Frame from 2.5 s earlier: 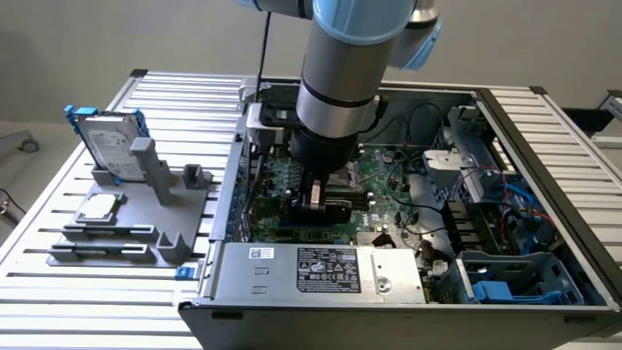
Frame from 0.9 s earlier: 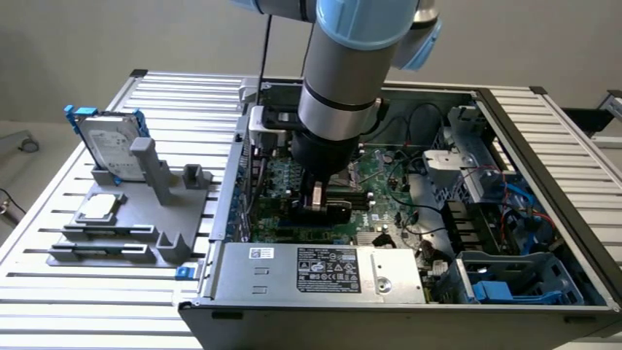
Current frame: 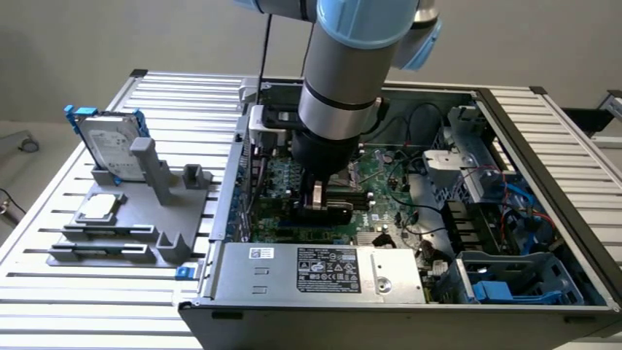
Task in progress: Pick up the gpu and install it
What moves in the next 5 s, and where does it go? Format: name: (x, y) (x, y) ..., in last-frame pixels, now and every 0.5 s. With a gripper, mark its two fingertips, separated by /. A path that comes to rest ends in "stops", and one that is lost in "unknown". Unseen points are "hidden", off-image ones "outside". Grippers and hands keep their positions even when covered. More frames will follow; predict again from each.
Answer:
gripper: (304, 199)/(304, 214) (304, 194)/(304, 211) (304, 190)/(304, 207) (304, 189)/(304, 199) (304, 190)/(304, 191) stops

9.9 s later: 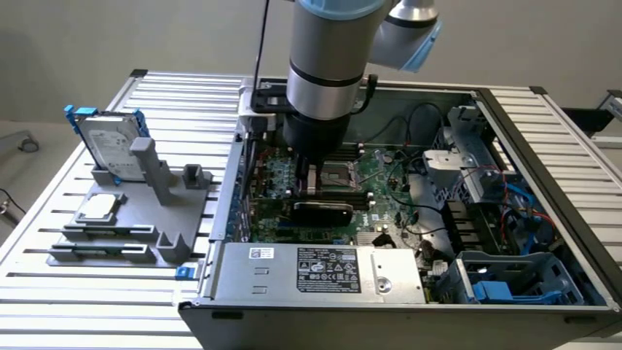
gripper: (301, 196)/(302, 196) (301, 197)/(302, 197) (302, 197)/(302, 197) (302, 193)/(302, 193) (302, 188)/(302, 189) (301, 187)/(301, 188) (300, 188)/(300, 188) (299, 188)/(299, 189) (294, 190)/(294, 190) (285, 192)/(285, 192) (280, 192)/(280, 192)

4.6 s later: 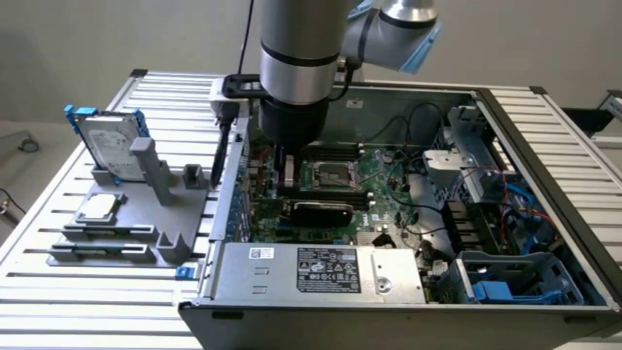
gripper: (284, 192)/(284, 192) (279, 192)/(279, 192) (275, 193)/(275, 193) (272, 193)/(272, 194) (269, 194)/(269, 194) (267, 194)/(267, 195) (265, 193)/(265, 194) (263, 192)/(263, 193) (261, 191)/(261, 192) stops

